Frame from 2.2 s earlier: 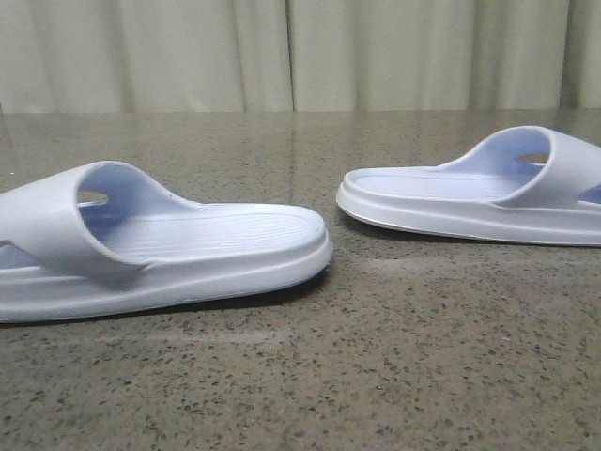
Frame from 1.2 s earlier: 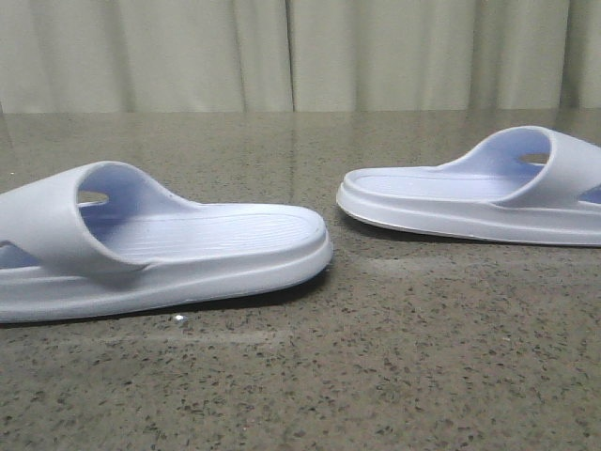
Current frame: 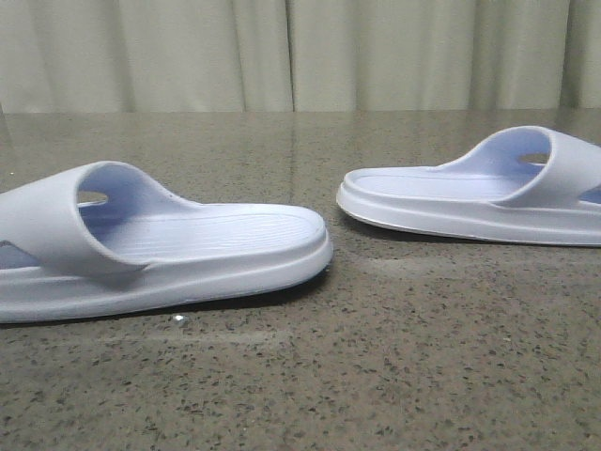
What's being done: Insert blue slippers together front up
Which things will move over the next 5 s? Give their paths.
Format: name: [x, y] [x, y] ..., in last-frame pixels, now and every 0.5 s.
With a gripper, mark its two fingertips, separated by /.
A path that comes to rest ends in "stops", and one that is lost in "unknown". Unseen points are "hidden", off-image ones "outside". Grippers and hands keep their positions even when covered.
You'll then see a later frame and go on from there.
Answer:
pale blue slipper: [146, 248] [150, 245] [154, 242] [157, 181] [159, 105] [161, 47] [160, 55] [159, 60] [158, 73] stops

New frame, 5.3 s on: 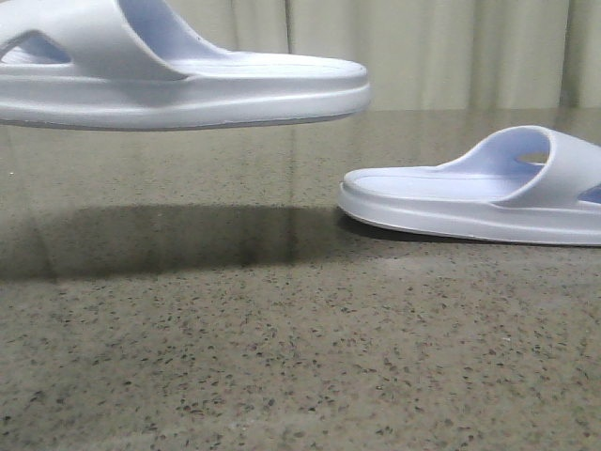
pale blue slipper: [158, 73] [158, 73] [158, 73] [159, 70] [161, 65] [174, 58] [163, 71] [152, 83] [145, 91] [138, 99] [148, 117]
pale blue slipper: [494, 194] [490, 176] [499, 38] hidden hidden [385, 8] [345, 16] [311, 24] [288, 32] [266, 40] [276, 61]
right gripper: outside outside outside outside outside outside outside [501, 0]/[516, 10] [464, 0]/[480, 17] [427, 0]/[444, 24] outside

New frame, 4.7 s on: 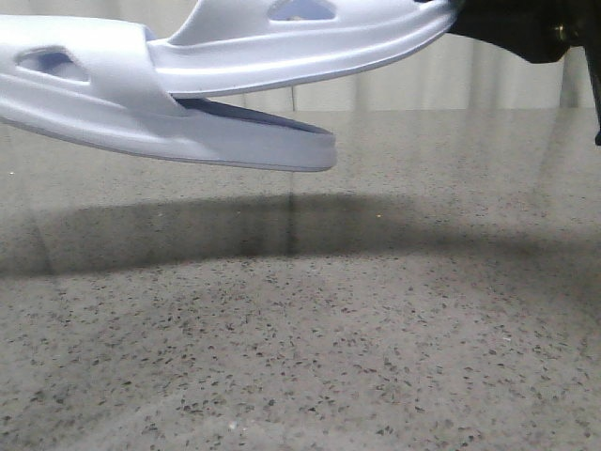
pale blue slipper: [136, 101] [156, 129] [176, 156] [196, 178] [213, 178] [214, 185] [212, 202] stops
pale blue slipper: [258, 42] [289, 75] [319, 108] [343, 134] [338, 131] [338, 138] [338, 152] stops
left gripper: outside outside outside [54, 124]/[36, 161] [84, 142]/[68, 173] [89, 145]/[67, 186] [98, 136]/[51, 212] outside outside outside outside

